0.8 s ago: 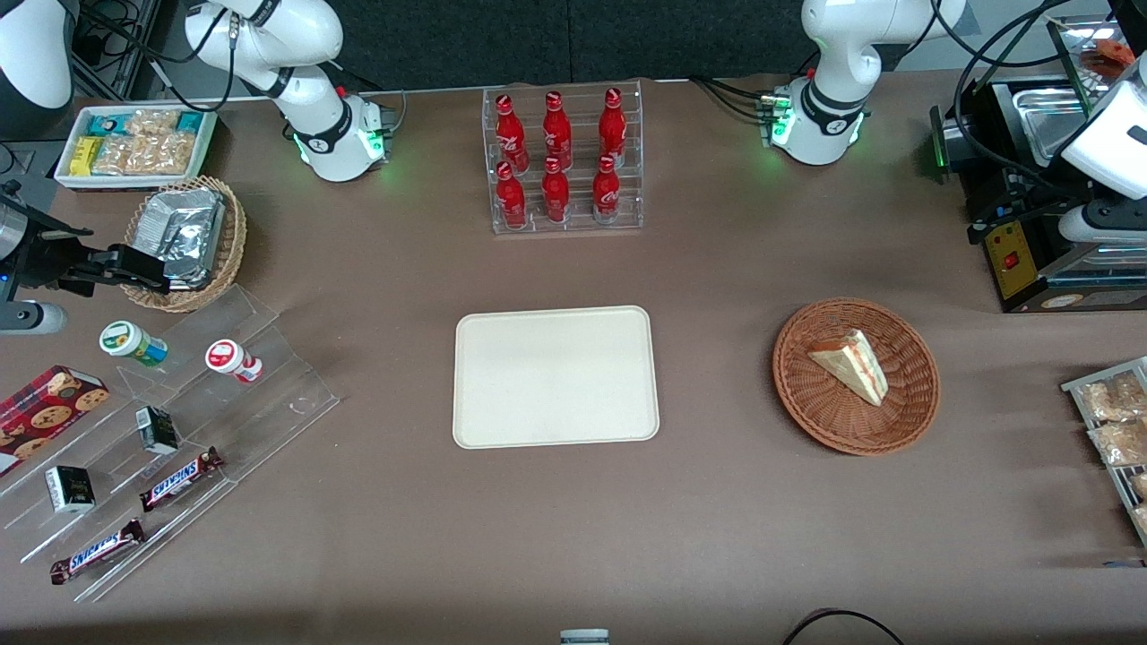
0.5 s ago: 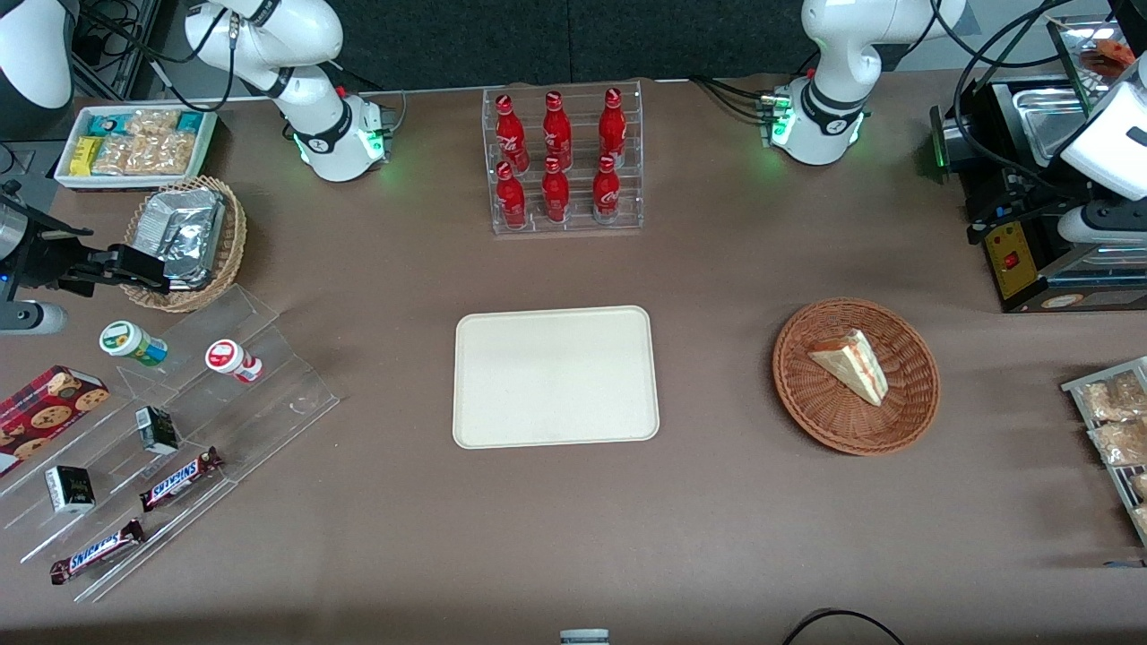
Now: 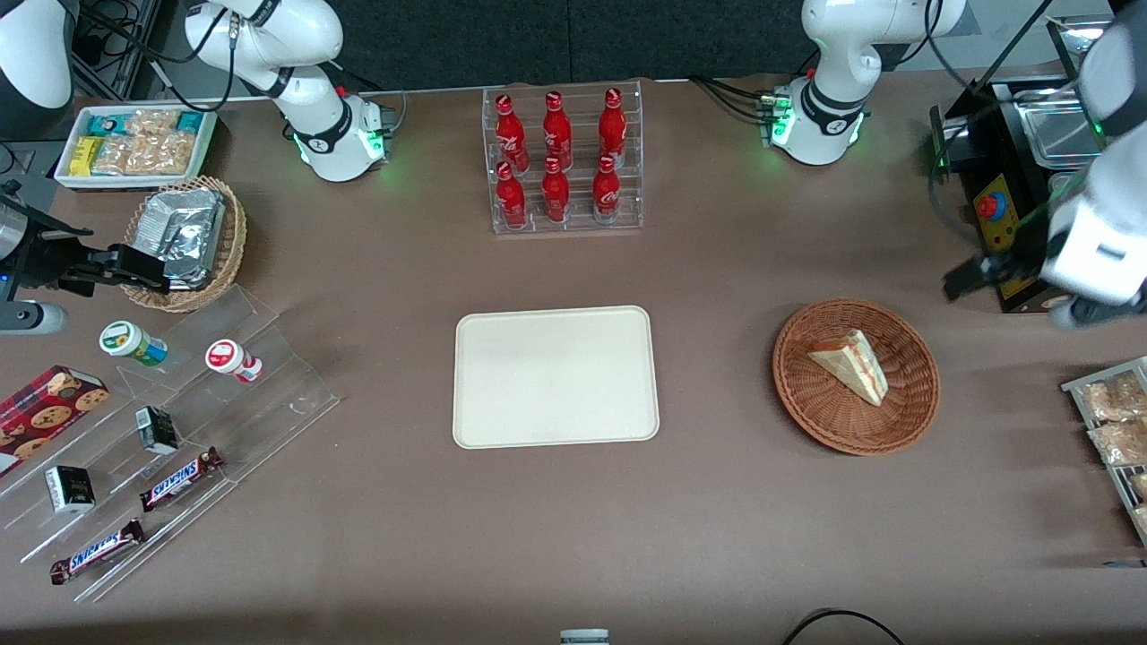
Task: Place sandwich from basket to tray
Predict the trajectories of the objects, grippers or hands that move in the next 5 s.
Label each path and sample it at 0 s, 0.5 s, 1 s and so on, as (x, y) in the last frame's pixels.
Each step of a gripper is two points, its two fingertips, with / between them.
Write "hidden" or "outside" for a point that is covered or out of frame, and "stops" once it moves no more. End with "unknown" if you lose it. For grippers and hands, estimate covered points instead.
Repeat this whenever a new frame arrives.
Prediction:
triangular sandwich: (851, 366) (851, 366) (851, 366) (851, 366) (851, 368) (857, 374) (791, 364) (670, 353) (570, 364) (564, 376) (562, 375)
gripper: (951, 293)/(1016, 274) (890, 368)/(937, 337) (847, 387)/(882, 352) (843, 376)/(877, 343) (842, 370)/(863, 349) (859, 370)/(869, 360) (808, 348)/(816, 343) (646, 317)/(655, 315) (557, 338)/(565, 337) (561, 358)/(569, 358) (554, 361)/(575, 361)

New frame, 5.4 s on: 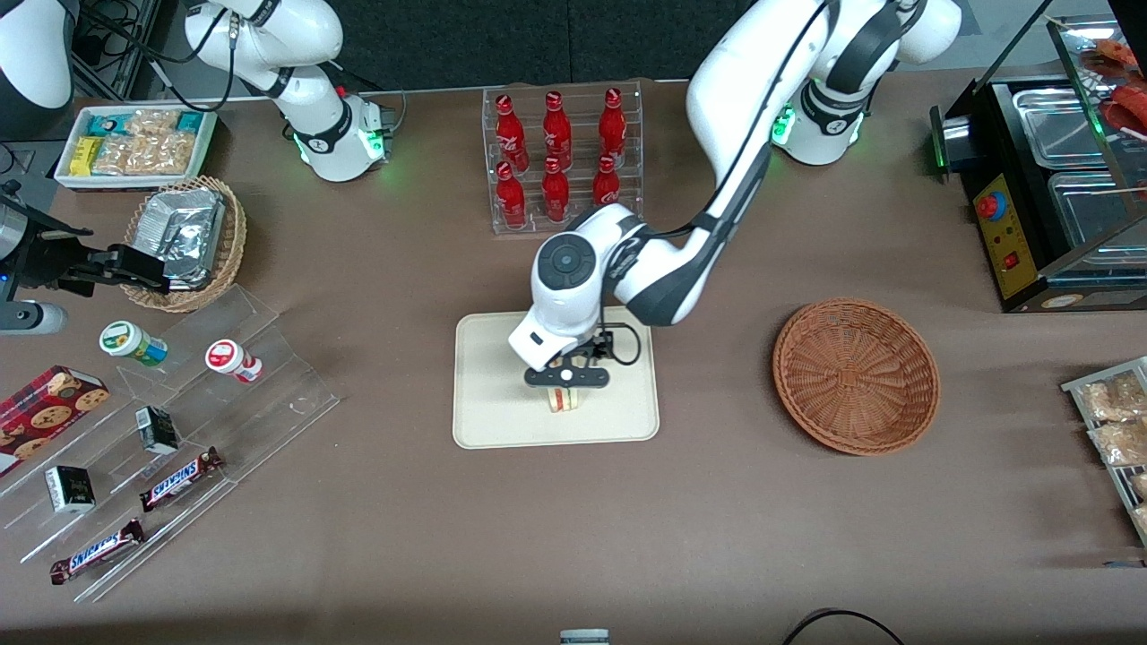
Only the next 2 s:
gripper: (546, 361)/(594, 361) (644, 357)/(699, 359) (787, 346)/(843, 351) (882, 311)/(944, 316) (917, 272)/(985, 277)

